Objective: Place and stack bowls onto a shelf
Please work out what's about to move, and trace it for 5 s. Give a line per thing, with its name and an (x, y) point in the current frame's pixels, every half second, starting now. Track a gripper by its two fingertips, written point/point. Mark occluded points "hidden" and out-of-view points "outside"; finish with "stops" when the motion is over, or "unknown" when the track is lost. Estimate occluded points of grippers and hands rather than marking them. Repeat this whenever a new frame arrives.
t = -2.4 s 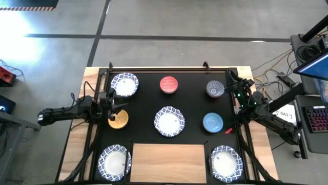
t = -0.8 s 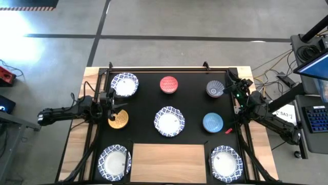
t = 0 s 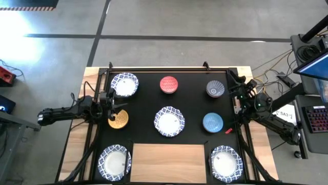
grey patterned bowl: (215, 89) (215, 89) (215, 89) (215, 89) (215, 89) (215, 89) (215, 89) (214, 89) (212, 89) (200, 89) (188, 98)
right gripper: (229, 95)/(228, 89) (228, 93)/(227, 87) (224, 91)/(223, 84) (217, 92)/(216, 84) (210, 94)/(210, 86) (210, 94)/(211, 87) (210, 94)/(211, 89) (209, 94)/(210, 89) (207, 93)/(207, 90) (195, 93)/(196, 91) (185, 103)/(185, 101)

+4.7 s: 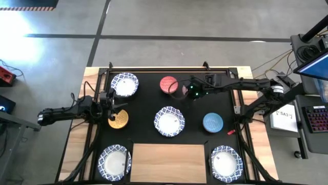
grey patterned bowl: (192, 90) (184, 105) (186, 117) (186, 133) (184, 146) (183, 153) (184, 155) (187, 158) (189, 161) (192, 165) (191, 169)
right gripper: (188, 95)/(189, 92) (181, 110)/(181, 108) (184, 123)/(183, 121) (186, 140)/(185, 138) (186, 153)/(184, 151) (186, 160)/(184, 159) (187, 163)/(185, 161) (189, 166)/(188, 164) (192, 169)/(190, 168) (195, 173)/(193, 172) (195, 177)/(193, 175)

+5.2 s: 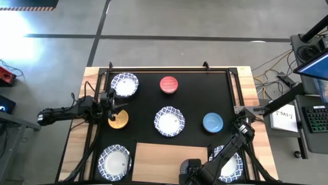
light blue bowl: (213, 123) (213, 123) (213, 123) (213, 123) (213, 123) (213, 123) (213, 123) (213, 123) (207, 121) (197, 122) (194, 135)
right gripper: (195, 178)/(193, 176) (196, 160)/(194, 156) (197, 141)/(195, 135) (198, 122)/(196, 115) (202, 123)/(200, 116) (205, 124)/(205, 118) (209, 125)/(210, 119) (209, 122)/(209, 119) (203, 121)/(203, 119) (192, 123)/(192, 121) (190, 137)/(189, 135)

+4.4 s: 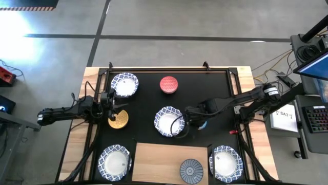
light blue bowl: (197, 120) (195, 133) (192, 145) (192, 157) (194, 164) (192, 169) stops
right gripper: (193, 120)/(193, 118) (190, 134)/(190, 132) (188, 148)/(187, 146) (189, 161)/(187, 159) (191, 169)/(190, 168) (190, 174)/(189, 172) (190, 173)/(188, 172) (191, 173)/(189, 171) (190, 173)/(189, 171) (190, 175)/(186, 171) (187, 175)/(182, 170)

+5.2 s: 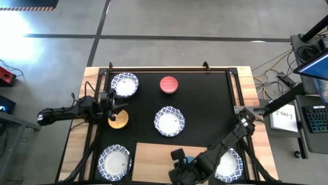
right gripper: (186, 175)/(180, 170) (185, 172)/(180, 167) (184, 169)/(180, 164) (183, 166)/(179, 161) (174, 136)/(172, 130) (167, 105)/(167, 98) (167, 93)/(167, 86) (167, 91)/(168, 84) (168, 90)/(168, 86) (169, 91)/(170, 89) (172, 95)/(172, 93)

